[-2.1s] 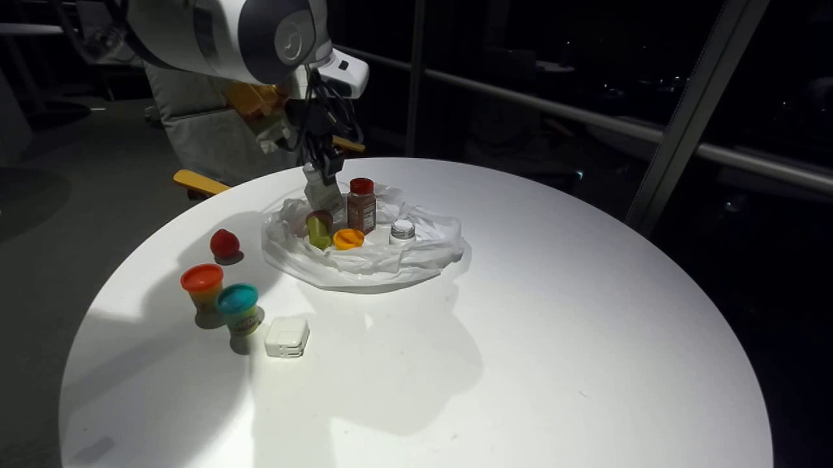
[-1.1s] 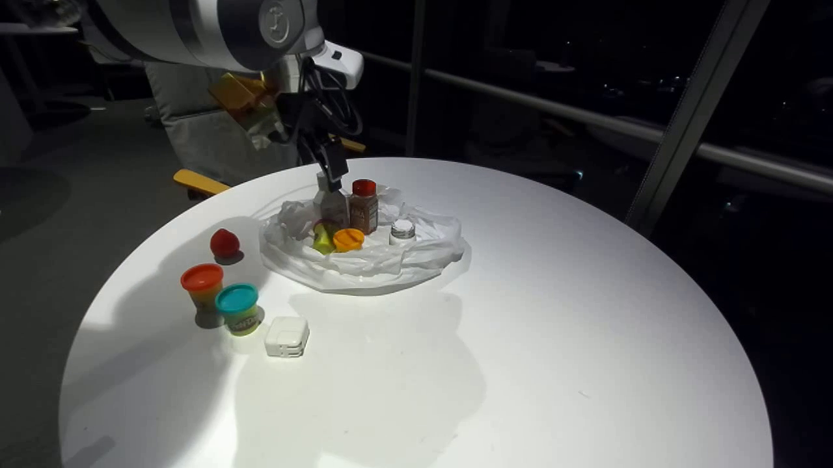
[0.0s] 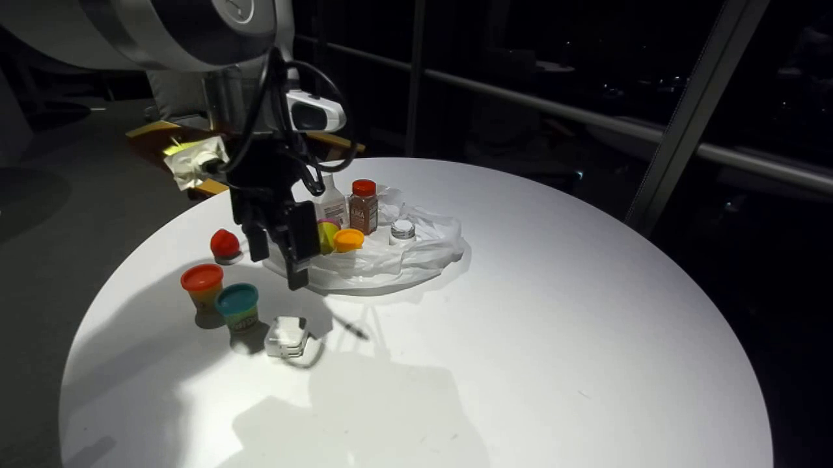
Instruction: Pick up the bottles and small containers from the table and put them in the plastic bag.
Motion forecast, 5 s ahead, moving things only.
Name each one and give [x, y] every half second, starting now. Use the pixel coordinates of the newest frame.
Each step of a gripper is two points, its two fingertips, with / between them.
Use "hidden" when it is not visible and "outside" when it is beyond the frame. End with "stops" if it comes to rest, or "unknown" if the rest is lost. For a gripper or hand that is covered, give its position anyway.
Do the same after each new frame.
small white box: [286, 338] [286, 338] [286, 338] [286, 338] [287, 338] [287, 337] [287, 337] [290, 318] [295, 261] [301, 205] [310, 195]
gripper: [300, 283]/[263, 259] [297, 302]/[256, 274] [309, 336]/[256, 313] [323, 357]/[255, 344] [322, 362]/[252, 353] [312, 352]/[245, 341] [312, 346]/[252, 335] [317, 336]/[283, 330] [317, 290]/[287, 282] [309, 204]/[284, 193] [340, 186]/[319, 173]

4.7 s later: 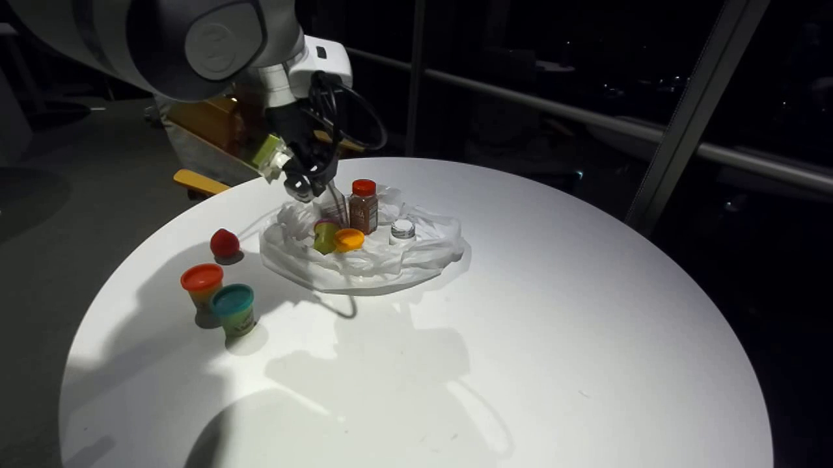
white plastic bottle: [332, 205] [347, 204] [360, 203] stops
small white box: [303, 186] [313, 200] [322, 212] stops
play-dough tub with teal lid: [234, 309] [234, 309] [234, 309] [234, 309] [234, 309] [234, 309] [234, 309] [234, 310] [234, 314] [253, 316] [274, 267]
gripper: [319, 191]/[296, 178] [347, 189]/[324, 173] [362, 180]/[326, 155] [381, 208]/[344, 182] [295, 262]/[260, 243] [254, 297]/[216, 268] [233, 328]/[175, 300] [232, 334]/[171, 314] [253, 325]/[195, 306] [265, 321]/[230, 312] [288, 274]/[263, 267]

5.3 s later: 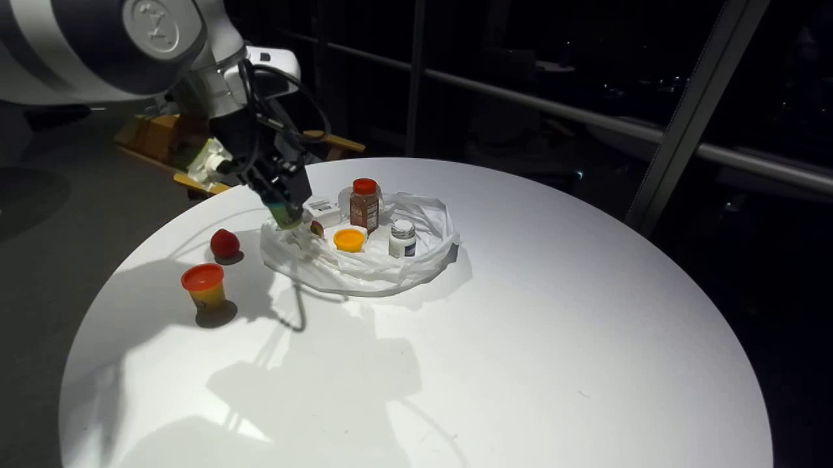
play-dough tub with teal lid: [282, 208] [328, 185] [365, 219] [378, 232] stops
gripper: [298, 215]/[276, 206] [341, 184]/[323, 173] [379, 214]/[359, 197] [382, 187]/[351, 159] [361, 210]/[328, 184] [250, 251]/[217, 228] [209, 269]/[168, 244] [221, 285]/[174, 261] [221, 299]/[173, 276] [232, 296]/[191, 276] [236, 299]/[214, 289]

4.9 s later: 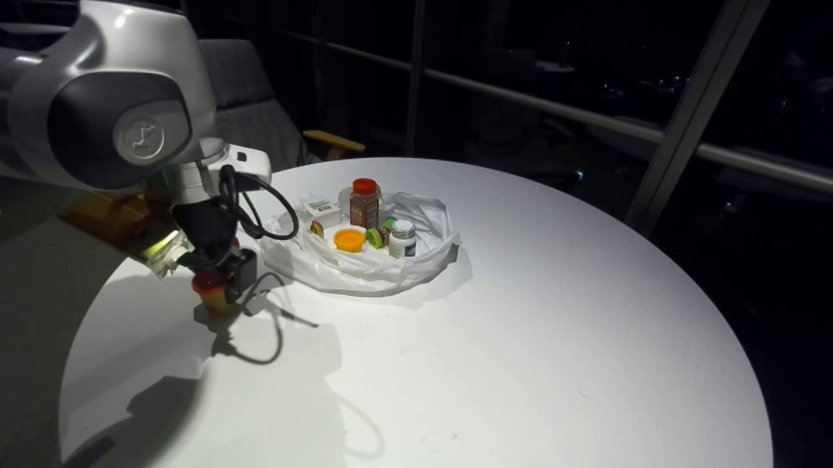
play-dough tub with red lid: [213, 292] [230, 254] [291, 187] [334, 191] [330, 209] [327, 221] stops
gripper: [234, 298]/[211, 287] [242, 259]/[222, 249] [311, 186]/[293, 175] [355, 196]/[339, 184] [370, 185]/[339, 162] [337, 211]/[307, 189] [261, 263]/[234, 243] [263, 266]/[236, 247] [246, 244]/[220, 232] [206, 223]/[180, 210] [226, 236]/[200, 221]

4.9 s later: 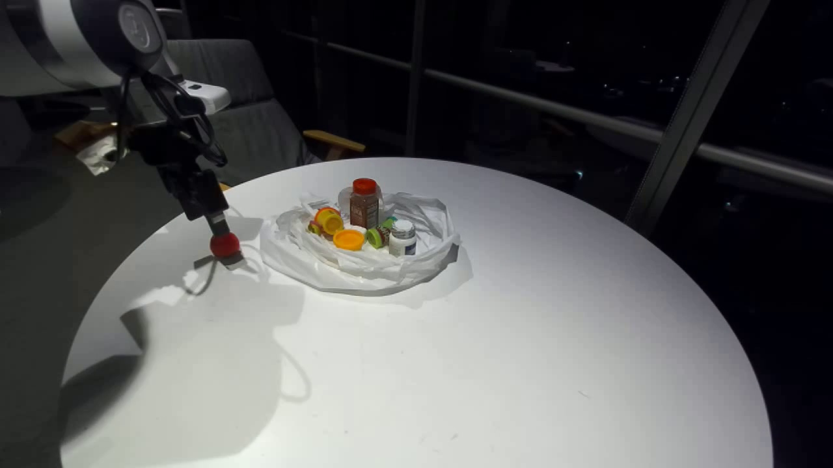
red toy strawberry: [225, 244] [229, 245] [233, 245] [238, 236] [263, 189] [326, 157] [364, 193] [354, 219] stops
gripper: [223, 232]/[197, 217] [227, 246]/[201, 230] [228, 254]/[211, 244] [234, 252]/[221, 244] [253, 184]/[243, 178] [332, 165]/[325, 161] [364, 200]/[359, 196] [339, 183]/[333, 179] [288, 176]/[274, 181] [300, 191]/[271, 202] [305, 202]/[267, 220]

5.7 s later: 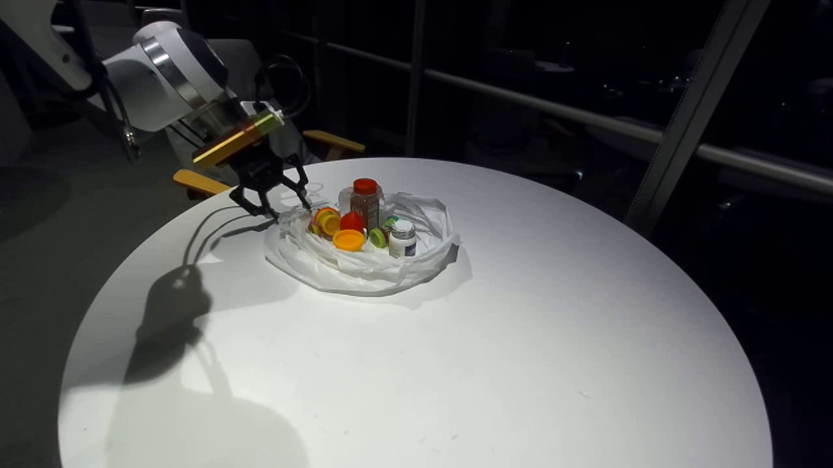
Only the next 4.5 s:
gripper: [310, 206]/[285, 223] [306, 218]/[301, 221] [293, 196]/[288, 199] [289, 184]/[282, 187] [289, 189]/[264, 198] [295, 188]/[259, 202] [307, 192]/[265, 210] [320, 209]/[291, 221] [305, 222]/[300, 224] [307, 236]/[302, 237]

